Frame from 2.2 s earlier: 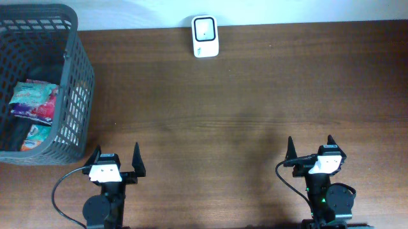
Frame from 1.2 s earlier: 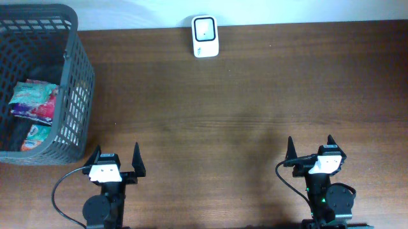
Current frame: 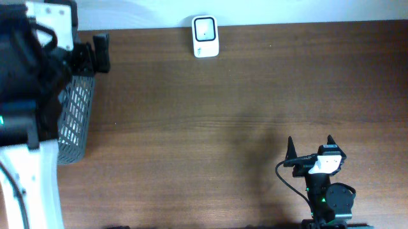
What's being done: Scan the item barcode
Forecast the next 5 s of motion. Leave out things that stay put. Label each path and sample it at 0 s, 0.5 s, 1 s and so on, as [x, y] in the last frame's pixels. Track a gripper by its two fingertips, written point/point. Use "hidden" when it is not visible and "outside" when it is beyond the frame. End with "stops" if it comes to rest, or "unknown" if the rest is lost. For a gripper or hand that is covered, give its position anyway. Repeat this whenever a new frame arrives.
teal wipes packet: hidden [33, 94] [33, 94] [38, 94] [96, 72] [155, 51] [217, 81] [232, 102] [234, 101] [235, 101] [238, 101]
robot's left gripper: [59, 32]/[105, 35] outside/[36, 34] outside/[19, 63] [18, 104]/[33, 86] [28, 91]/[28, 91] [88, 12]/[88, 12] [228, 86]/[228, 86] [219, 73]/[234, 73] [227, 106]/[234, 108] [228, 96]/[242, 100] [244, 97]/[257, 95]

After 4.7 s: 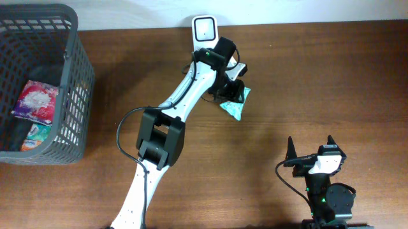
teal wipes packet: [235, 102] [241, 101] stops
red and purple pack: [36, 102] [36, 102] [36, 102] [36, 102] [36, 102] [36, 102] [17, 75] [121, 29] [181, 70] [216, 94] [214, 95]
robot's left gripper: [233, 99]/[244, 101] [246, 87]/[262, 84] [144, 38]/[167, 37] outside/[24, 44] [24, 111]/[41, 95] [47, 103]/[67, 93] [17, 61]/[17, 61] [125, 25]/[125, 25] [206, 93]/[206, 93] [231, 97]/[239, 107] [218, 72]/[227, 79]

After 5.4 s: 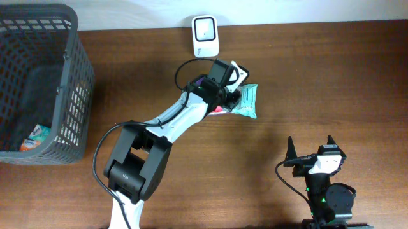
white tube with gold cap: hidden hidden hidden hidden [58, 103] [102, 102] [147, 102] [185, 102] stops
small green tissue pack: [40, 133] hidden [40, 133] [40, 133] [40, 133] [40, 133] [40, 133] [40, 133] [40, 133] [49, 128] [94, 103]
robot's left gripper: [232, 92]/[235, 94] [75, 39]/[116, 40] [6, 96]/[41, 84] [47, 120]/[74, 113] [64, 116]/[64, 116] [19, 60]/[19, 60] [156, 61]/[157, 60] [178, 106]/[191, 106] outside/[8, 34] [33, 125]/[51, 109] [47, 134]/[47, 134]

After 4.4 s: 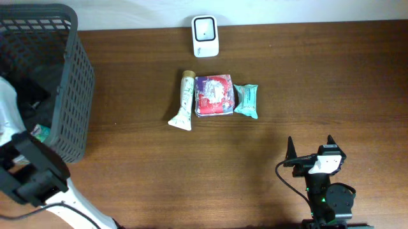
small green tissue pack: [40, 133] [85, 108] [131, 83] [168, 73] [170, 96] stops
small orange tissue pack: hidden hidden hidden [31, 146] [31, 146] hidden hidden hidden hidden hidden [152, 97]
robot's left gripper: [24, 118]/[42, 100] [44, 138]/[53, 129] [9, 45]/[9, 45] [168, 69]/[168, 69] [142, 58]/[173, 61] outside/[19, 63] [20, 148]/[39, 128] [37, 148]/[37, 148] [34, 46]/[34, 46] [165, 70]/[165, 70] [148, 85]/[164, 90]

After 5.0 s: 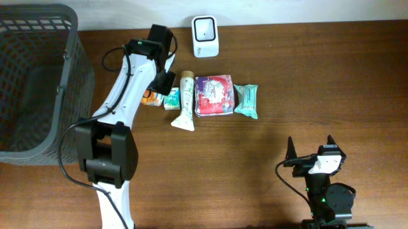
teal wipes packet: [246, 101] [246, 101] [246, 101] [246, 101] [246, 101] [247, 101] [249, 101] [266, 102] [273, 102] [258, 99] [257, 99]
robot's left gripper: [148, 85]/[164, 90] [54, 46]/[89, 30] [50, 58]/[84, 41] stops
robot's right gripper: [292, 138]/[325, 137] [292, 138]/[326, 137] [302, 96]/[351, 77] [257, 77]/[285, 77] [249, 94]/[271, 102] [253, 101]/[267, 104] [241, 98]/[250, 96] [265, 98]/[277, 96] [262, 109]/[279, 103] [271, 96]/[271, 96] [273, 96]/[286, 105]

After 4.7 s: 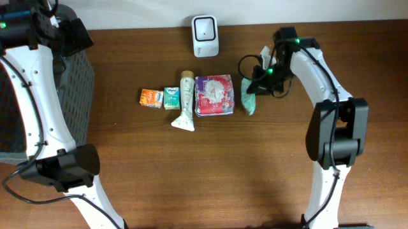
teal wipes packet: [249, 96] [262, 102] [276, 107] [289, 113] [293, 112] [297, 111] [276, 112] [263, 112] [255, 52] [223, 13] [300, 42]
robot's right gripper: [249, 94]/[249, 94] [269, 98]/[287, 107] [264, 105]/[264, 105] [284, 108]/[294, 108] [274, 92]/[293, 94] [296, 110]/[300, 114] [281, 103]/[283, 103] [259, 95]/[272, 94] [264, 107]/[264, 107] [207, 8]/[207, 8] [267, 15]/[268, 15]

